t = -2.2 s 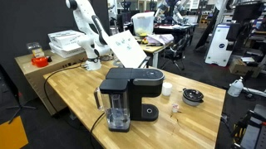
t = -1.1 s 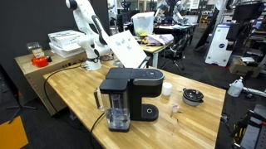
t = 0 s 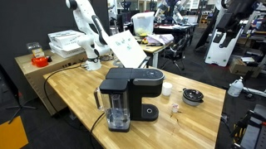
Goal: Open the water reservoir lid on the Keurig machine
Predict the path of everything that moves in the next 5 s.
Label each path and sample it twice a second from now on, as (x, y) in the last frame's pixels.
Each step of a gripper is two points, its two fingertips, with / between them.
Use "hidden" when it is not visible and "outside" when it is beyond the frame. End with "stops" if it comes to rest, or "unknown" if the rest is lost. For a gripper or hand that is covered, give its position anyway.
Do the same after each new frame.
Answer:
black robot gripper: (216, 42)/(222, 47) (213, 42)/(219, 49) (209, 40)/(215, 50) (205, 41)/(210, 52) (201, 41)/(205, 54) (196, 42)/(200, 56) (190, 42)/(194, 58) (186, 41)/(189, 60) (186, 40)/(187, 61) (186, 41)/(187, 63) (187, 43)/(187, 66)

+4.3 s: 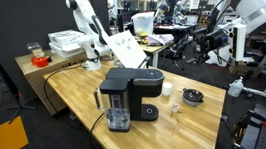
black robot gripper: (186, 40)/(187, 62) (187, 42)/(187, 65) (187, 44)/(188, 67) (186, 51)/(187, 73) (180, 57)/(182, 76) (174, 65)/(176, 76) (172, 72)/(172, 73) (171, 74)/(171, 75) (166, 79)/(166, 80) (164, 79)/(165, 81) (162, 79)/(163, 81)

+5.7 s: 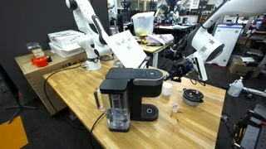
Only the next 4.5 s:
coffee maker lid with silver handle: (148, 76) (147, 76) (147, 75) (147, 74) (140, 69) (138, 68) stops
black robot gripper: (162, 79)/(162, 80) (162, 78)/(163, 79) (162, 76)/(163, 78) (161, 73)/(162, 74) (160, 69)/(160, 71) (166, 70)/(167, 72) (179, 74)/(181, 75) (200, 76)/(201, 77) (216, 73)/(218, 74) (225, 70)/(227, 71)

